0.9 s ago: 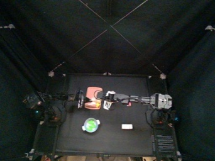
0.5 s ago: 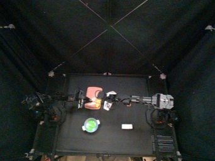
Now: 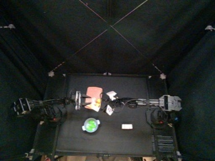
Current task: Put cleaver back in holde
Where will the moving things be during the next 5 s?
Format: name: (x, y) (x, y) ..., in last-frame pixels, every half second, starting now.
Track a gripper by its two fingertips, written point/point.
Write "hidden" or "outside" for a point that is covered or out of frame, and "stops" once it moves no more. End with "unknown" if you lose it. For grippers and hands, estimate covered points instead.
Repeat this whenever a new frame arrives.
cleaver with black handle: (99, 108) (105, 106) (111, 105) (117, 104) (119, 105) (119, 105) (119, 105) (119, 105) (118, 104) (116, 103) (114, 101)
robot's right gripper: (103, 113)/(104, 112) (106, 114)/(107, 114) (115, 111)/(116, 110) (121, 104)/(122, 104) (120, 105)/(121, 105) (120, 105)/(121, 105) (119, 105)/(121, 104) (120, 104)/(121, 104) (118, 104)/(120, 103) (117, 104)/(118, 103) (113, 101)/(118, 99)

